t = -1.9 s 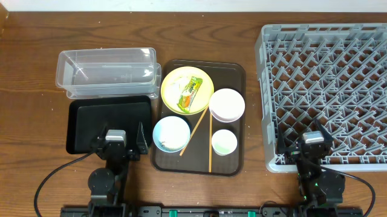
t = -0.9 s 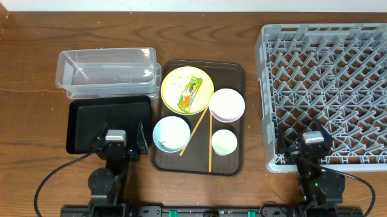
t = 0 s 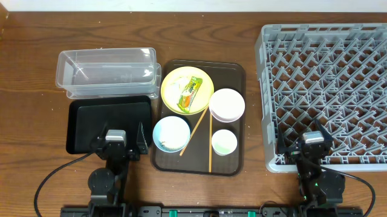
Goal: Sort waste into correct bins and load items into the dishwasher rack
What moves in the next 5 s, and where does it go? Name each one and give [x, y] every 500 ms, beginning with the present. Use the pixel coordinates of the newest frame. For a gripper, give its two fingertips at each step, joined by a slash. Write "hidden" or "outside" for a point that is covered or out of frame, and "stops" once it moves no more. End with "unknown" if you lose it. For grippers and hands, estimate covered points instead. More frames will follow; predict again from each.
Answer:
crumpled white tissue: [177, 84] [177, 84] [177, 84] [177, 84] [177, 84] [177, 84] hidden hidden hidden hidden [167, 54]
robot's left gripper: [113, 121]/[145, 125] [114, 122]/[145, 124] [118, 123]/[148, 124] [128, 125]/[156, 122] [129, 111]/[157, 109] [151, 75]/[179, 85] [172, 76]/[195, 87] [176, 87]/[192, 94] [176, 90]/[191, 97] [181, 95]/[181, 95] [177, 80]/[178, 81]
robot's right gripper: [279, 126]/[313, 120] [279, 125]/[313, 121] [287, 125]/[321, 124] [288, 120]/[323, 121] [283, 119]/[317, 119] stops

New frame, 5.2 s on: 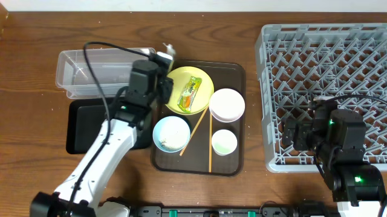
crumpled white tissue: [167, 54] hidden [133, 74] [133, 74] [133, 74] hidden hidden hidden hidden hidden hidden
green and yellow snack wrapper: [190, 94] [190, 94] [190, 94] [191, 91] [193, 87] [181, 80] [159, 72] [138, 64] stops
robot's left gripper: [165, 74]/[166, 74] [126, 68]/[146, 70] [171, 86]/[188, 94] [178, 103]/[192, 109] [185, 105]/[186, 106] [165, 77]/[165, 78] [126, 70]/[127, 71] [123, 74]/[134, 75] [122, 63]/[130, 64] [136, 69]/[144, 70] [132, 73]/[141, 74]

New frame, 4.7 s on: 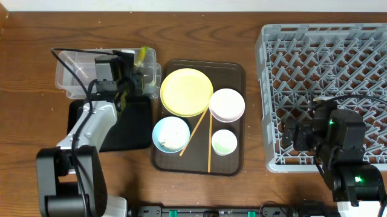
green and yellow snack wrapper: [139, 61] [141, 67] [143, 72] stops
light blue bowl: [171, 134] [171, 134] [171, 134] [171, 134] [171, 134] [171, 134] [171, 134] [171, 134] [166, 132] [152, 127] [139, 122]
pile of white rice: [172, 137] [172, 137] [172, 137] [172, 137] [172, 137] [172, 137] [172, 137] [172, 137] [166, 136] [151, 132] [136, 128]
robot's left gripper: [137, 73]/[146, 74] [130, 69]/[139, 70] [136, 84]/[150, 84] [168, 114]/[191, 116] [190, 132]/[208, 136] [193, 134]/[202, 136] [193, 135]/[200, 137] [194, 138]/[198, 138] [193, 138]/[194, 138] [180, 129]/[180, 129] [147, 112]/[148, 112]

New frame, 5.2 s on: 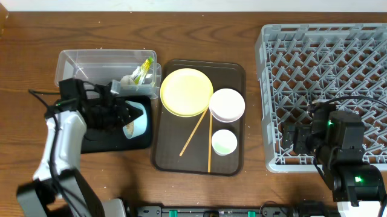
light blue bowl: [134, 119] [131, 116] [128, 113] [126, 111] [124, 109] [124, 111] [127, 112] [128, 107] [157, 117] [171, 133] [172, 135]
pile of white rice: [129, 126] [126, 127] [123, 130] [123, 131] [123, 131] stops
robot's left gripper: [143, 109]/[143, 109] [125, 101]/[125, 101] [118, 97]/[118, 97] [117, 97]/[117, 97] [117, 97]/[117, 97] [118, 99]/[118, 98] [118, 100]/[118, 99] [118, 94]/[118, 94] [175, 112]/[175, 112] [195, 139]/[195, 139] [186, 134]/[200, 137]

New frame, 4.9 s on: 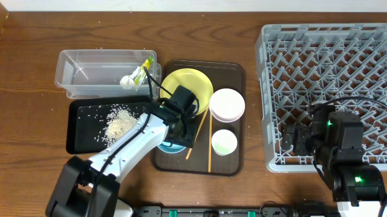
white cup: [224, 142] [224, 142] [224, 142] [216, 143] [198, 90] [213, 98] [225, 104] [226, 104] [225, 103] [245, 95] [307, 103]
robot's left gripper: [185, 137]/[199, 141] [193, 119]/[208, 124] [214, 138]/[225, 144] [214, 142]/[214, 143] [192, 89]/[192, 89] [211, 102]/[211, 102] [216, 106]/[216, 106] [217, 108]/[217, 108] [216, 109]/[218, 106] [184, 110]/[195, 108] [156, 107]/[172, 105]
robot's right gripper: [282, 126]/[315, 127] [282, 126]/[315, 127] [282, 126]/[315, 127] [282, 124]/[315, 125] [262, 112]/[290, 106] [234, 131]/[245, 117] [229, 116]/[236, 96] [226, 117]/[230, 100] [226, 115]/[230, 101] [239, 108]/[250, 100] [309, 107]/[328, 110]

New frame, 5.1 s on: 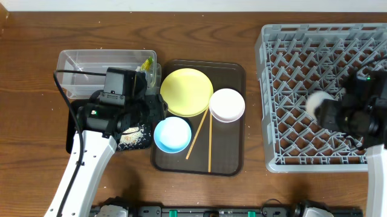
white cup: [322, 105] [333, 126] [327, 131] [321, 133] stops
pale pink bowl: [227, 105] [227, 105] [227, 105] [227, 105] [227, 105] [226, 106] [225, 107] [229, 101] [254, 70] [294, 38] [307, 36]
wooden chopstick two: [210, 139] [210, 139] [210, 139] [210, 139] [210, 139] [209, 138] [204, 138] stops
robot's left gripper: [156, 107]/[172, 105] [154, 107]/[171, 105] [154, 107]/[171, 105] [152, 113]/[169, 111] [142, 121]/[160, 118] stops
robot's right gripper: [319, 112]/[338, 117] [329, 125]/[348, 131] [320, 126]/[345, 136] [312, 120]/[338, 132] [275, 77]/[297, 76] [229, 90]/[249, 82] [235, 102]/[243, 100] [240, 102]/[240, 102] [273, 62]/[273, 62] [318, 35]/[318, 35] [323, 36]/[323, 36]

